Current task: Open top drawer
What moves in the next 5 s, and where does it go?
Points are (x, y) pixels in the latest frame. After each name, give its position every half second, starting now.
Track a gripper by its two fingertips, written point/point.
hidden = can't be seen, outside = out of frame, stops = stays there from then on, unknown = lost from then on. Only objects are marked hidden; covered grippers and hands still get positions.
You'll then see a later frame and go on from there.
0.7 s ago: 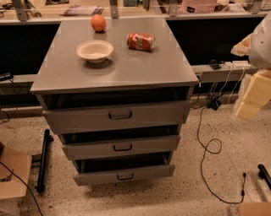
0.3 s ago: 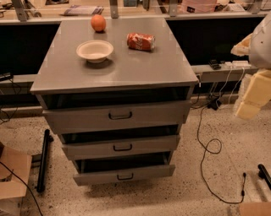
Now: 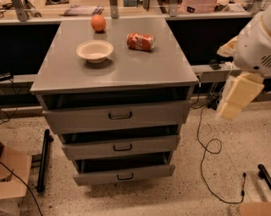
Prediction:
gray drawer with black handle: (117, 111) (117, 111) (117, 111) (117, 111) (117, 111) (117, 111) (117, 111) (117, 111) (117, 112) (117, 116) (117, 120)
robot gripper: (223, 117)/(219, 52) (193, 120)/(193, 55) (181, 121)/(184, 58) (174, 126)/(179, 66) (157, 137)/(162, 86) (148, 137)/(153, 92) (144, 135)/(151, 96) (143, 129)/(150, 99) (142, 120)/(146, 103) (142, 120)/(143, 110) (139, 124)/(138, 117)

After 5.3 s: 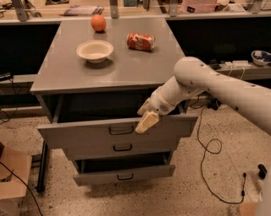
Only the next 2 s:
gray drawer with black handle: (117, 120) (117, 120) (117, 120) (118, 125) (118, 130)
robot gripper: (138, 130)/(138, 113) (143, 138)/(145, 106) (147, 143)/(149, 111) (149, 142)/(148, 125) (151, 147)/(150, 135)

